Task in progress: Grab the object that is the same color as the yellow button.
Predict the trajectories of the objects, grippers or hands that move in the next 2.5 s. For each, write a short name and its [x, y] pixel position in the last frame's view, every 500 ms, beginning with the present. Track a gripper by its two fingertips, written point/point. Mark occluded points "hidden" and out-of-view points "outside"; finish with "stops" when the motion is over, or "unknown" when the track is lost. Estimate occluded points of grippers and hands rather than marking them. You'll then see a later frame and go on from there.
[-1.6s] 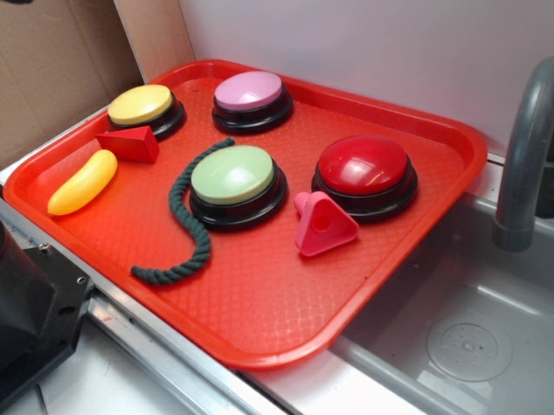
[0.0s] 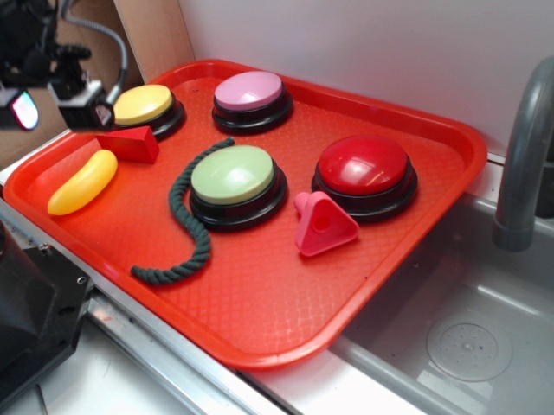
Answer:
yellow toy banana: [84, 183] [84, 183] [85, 185] [93, 157] [104, 109] [113, 70]
robot's right gripper: [32, 126]/[93, 125] [59, 175]/[116, 174] [76, 195]/[125, 194] [76, 191]/[113, 188] [99, 115]/[136, 117] [127, 78]/[161, 85]

